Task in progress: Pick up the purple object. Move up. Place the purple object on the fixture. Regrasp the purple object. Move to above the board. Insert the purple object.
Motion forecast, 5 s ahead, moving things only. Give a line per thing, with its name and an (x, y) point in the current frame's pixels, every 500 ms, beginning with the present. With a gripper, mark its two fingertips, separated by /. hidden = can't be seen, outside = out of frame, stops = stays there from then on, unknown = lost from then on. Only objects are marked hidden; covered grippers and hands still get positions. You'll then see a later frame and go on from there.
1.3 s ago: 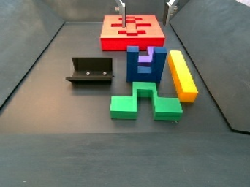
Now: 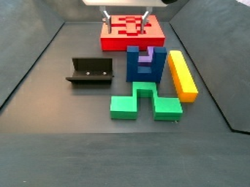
gripper: (110, 31)/(139, 32) (113, 37)/(139, 37) (116, 39)/(140, 39) (116, 42)/(140, 42) (117, 45)/(140, 45) (118, 50)/(141, 50) (119, 51)/(142, 50) (120, 51)/(142, 51) (119, 51)/(142, 51) (125, 51)/(135, 51) (124, 51)/(134, 51)

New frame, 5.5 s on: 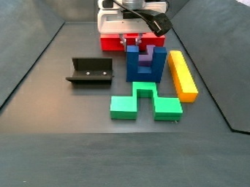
purple U-shaped block: (141, 55) (143, 51) (145, 43) (139, 30) (127, 21) (114, 13) (105, 14) (96, 19) (92, 30) (90, 40) (89, 47)
gripper: (125, 50)/(135, 50) (126, 47)/(136, 47) (127, 35)/(137, 35) (120, 19)/(132, 20) (109, 3)/(121, 6) outside outside (75, 5)/(89, 6) (68, 14)/(83, 13) (67, 25)/(81, 25) (68, 34)/(81, 34)

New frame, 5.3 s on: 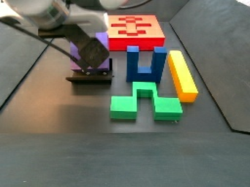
purple U-shaped block: (89, 52) (89, 58) (88, 59) stops
gripper: (69, 40)/(82, 39) (69, 43)/(82, 43) (67, 43)/(80, 44) (62, 48)/(85, 48) (50, 35)/(82, 35) (46, 37)/(78, 35) (45, 42)/(77, 37) (42, 44)/(75, 38) (40, 44)/(73, 38) (41, 46)/(73, 40) (48, 40)/(79, 35)

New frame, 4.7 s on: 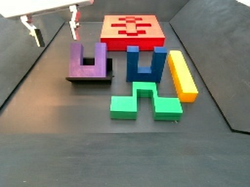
purple U-shaped block: (88, 61) (88, 61) (88, 61) (88, 61) (88, 61) (87, 61) (84, 61) (83, 60) (81, 57) (79, 48) (67, 9)
gripper: (41, 45)/(74, 39) (53, 41)/(83, 36) (61, 39)/(90, 37) (61, 40)/(90, 39) (62, 43)/(90, 43) (59, 52)/(87, 52) (65, 53)/(78, 53) (64, 52)/(77, 53) (63, 52)/(76, 52) (61, 43)/(74, 44) outside

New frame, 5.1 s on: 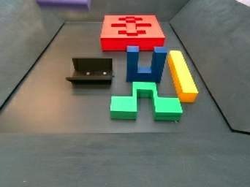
purple U-shaped block: (64, 0) hidden hidden hidden hidden hidden hidden hidden (127, 0) (126, 0) (128, 4)

